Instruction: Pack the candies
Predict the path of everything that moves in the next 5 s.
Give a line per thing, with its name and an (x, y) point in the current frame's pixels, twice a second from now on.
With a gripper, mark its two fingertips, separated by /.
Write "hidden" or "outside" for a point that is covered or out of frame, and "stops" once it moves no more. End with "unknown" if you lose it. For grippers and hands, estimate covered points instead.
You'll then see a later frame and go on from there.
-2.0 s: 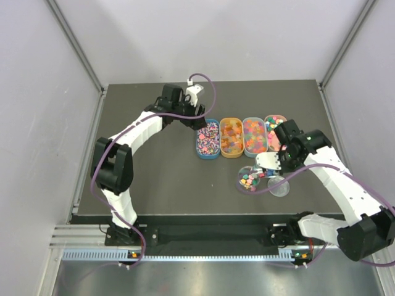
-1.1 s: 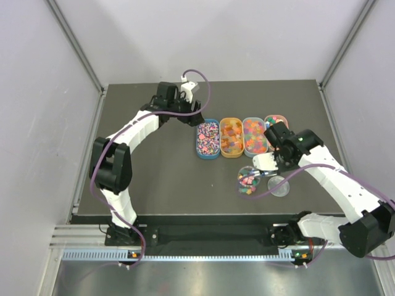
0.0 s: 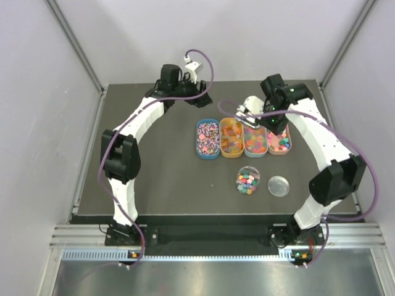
metal scoop: (251, 121) (260, 121) (263, 135) (260, 114) (257, 99) (255, 112) (253, 131) (255, 141) (256, 147) (255, 141) (256, 128)
robot's left gripper: (202, 95)/(212, 101) (204, 100)/(215, 104) (206, 110)/(216, 114) (219, 100)/(228, 105) (225, 103)/(234, 108) (235, 101)/(242, 106) (236, 98)/(244, 103) (247, 101)/(253, 107) (248, 101)/(255, 107) (247, 109)/(254, 115) (245, 106)/(252, 110)
robot's right gripper: (277, 133)/(278, 131) (274, 139)/(276, 138) (281, 161)/(282, 161) (276, 160)/(278, 160) (270, 125)/(272, 124) (263, 134)/(265, 134) (260, 167)/(261, 167) (260, 162)/(262, 162) (262, 166)/(263, 167) (260, 162)/(261, 163) (261, 146)/(263, 146)

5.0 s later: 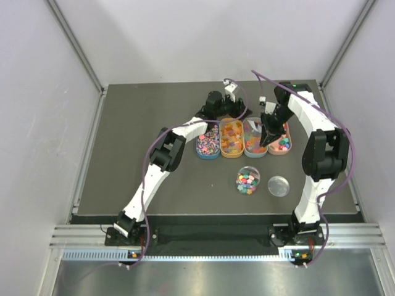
metal scoop: (256, 129) (263, 117) (273, 126) (270, 113) (269, 118) (266, 128) (262, 129) (258, 129) (255, 128) (263, 138) (265, 142)
robot's left gripper: (245, 106)/(252, 111) (245, 97)/(252, 102) (236, 87)/(241, 89) (254, 113)/(259, 115) (255, 119)/(259, 121) (238, 103)/(244, 105) (229, 97)/(235, 98) (232, 95)/(238, 97) (237, 101)/(242, 103) stops
robot's right gripper: (261, 146)/(263, 146) (273, 135)/(274, 135) (295, 132)/(295, 131) (295, 119)/(296, 117) (295, 120)/(295, 118) (282, 132)/(283, 130) (276, 133)/(278, 132) (271, 132)/(272, 131) (265, 136)/(266, 135) (277, 144)/(278, 143) (279, 149)/(280, 148)

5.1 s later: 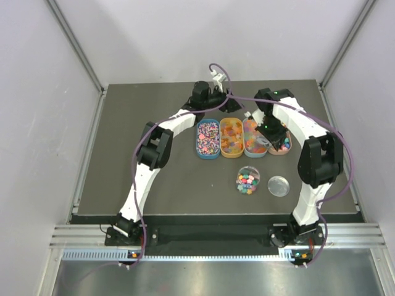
metal scoop: (265, 142) (259, 138) (254, 138) (252, 141) (251, 141) (255, 141) (257, 135) (262, 147) (270, 165) (269, 167) (264, 171)
robot's left gripper: (238, 103)/(244, 106) (238, 108)/(244, 110) (240, 111)/(245, 113) (240, 114)/(245, 115) (241, 116)/(246, 117) (245, 108)/(251, 110) (235, 95)/(240, 99) (213, 100)/(219, 104) (220, 119)/(225, 122) stops
robot's right gripper: (278, 149)/(279, 148) (273, 147)/(274, 146) (268, 148)/(269, 147) (266, 156)/(267, 155) (264, 157)/(265, 157) (267, 159)/(269, 158) (271, 151)/(273, 151) (292, 163)/(293, 161) (307, 169)/(307, 167) (307, 157)/(306, 155) (298, 160)/(298, 159)

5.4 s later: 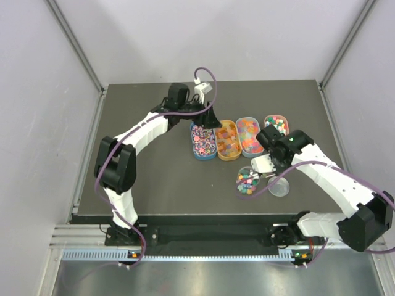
metal scoop: (259, 175) (257, 175) (256, 175) (242, 153) (231, 136) (232, 129) (232, 122) (236, 126) (231, 138) (237, 141) (244, 131)
robot's left gripper: (215, 122)/(222, 125) (215, 124)/(221, 127) (215, 124)/(221, 127) (215, 120)/(221, 123) (221, 114)/(226, 116) (223, 120)/(228, 122) (223, 120)/(228, 122) (222, 120)/(228, 123) (195, 103)/(203, 105) (192, 108)/(200, 110) (202, 113)/(209, 114)
robot's right gripper: (299, 159)/(298, 158) (299, 156)/(298, 155) (299, 154)/(298, 152) (289, 138)/(288, 136) (270, 135)/(270, 133) (269, 130)/(269, 129) (268, 125)/(268, 123) (264, 125)/(265, 123) (248, 141)/(249, 140) (252, 144)/(253, 142) (262, 133)/(262, 132)

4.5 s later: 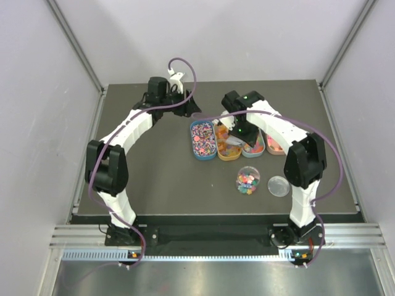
metal scoop: (237, 141) (244, 131) (236, 135) (235, 142) (233, 145) (233, 148) (235, 148) (237, 144) (238, 141) (245, 138) (249, 131)
robot's left gripper: (193, 108)/(201, 110) (203, 113)/(210, 114) (208, 106)/(215, 107) (210, 107)/(216, 108) (211, 107)/(218, 108) (212, 111)/(219, 112) (218, 116)/(225, 117) (222, 118)/(228, 119) (222, 113)/(227, 115) (201, 92)/(208, 94) (199, 96)/(206, 98)
robot's right gripper: (253, 145)/(254, 144) (262, 132)/(262, 131) (254, 136)/(254, 134) (258, 136)/(258, 134) (256, 137)/(256, 135) (253, 147)/(253, 145) (257, 157)/(258, 156) (257, 155)/(258, 154) (255, 152)/(256, 151) (264, 158)/(265, 157) (268, 143)/(269, 141)

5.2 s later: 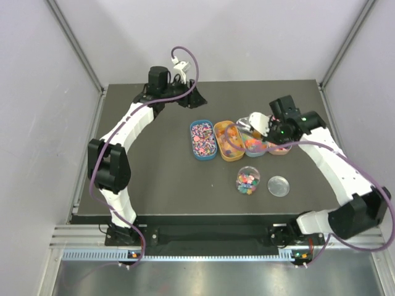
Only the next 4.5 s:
metal scoop: (251, 128) (265, 158) (268, 163) (258, 175) (256, 176) (232, 129) (227, 126) (230, 134) (227, 124) (230, 122)
robot's left gripper: (200, 99)/(207, 101) (223, 133)/(228, 135) (215, 130)/(221, 133) (209, 126)/(216, 130) (207, 125)/(214, 129) (212, 119)/(218, 121) (211, 118)/(218, 119) (208, 113)/(214, 115) (209, 118)/(216, 120) (211, 118)/(217, 119)
robot's right gripper: (282, 142)/(282, 140) (303, 158)/(303, 156) (306, 153)/(306, 152) (300, 156)/(299, 155) (300, 155)/(299, 153) (271, 126)/(271, 124) (262, 131)/(263, 129) (264, 138)/(264, 136) (257, 125)/(257, 123) (252, 124)/(252, 123)

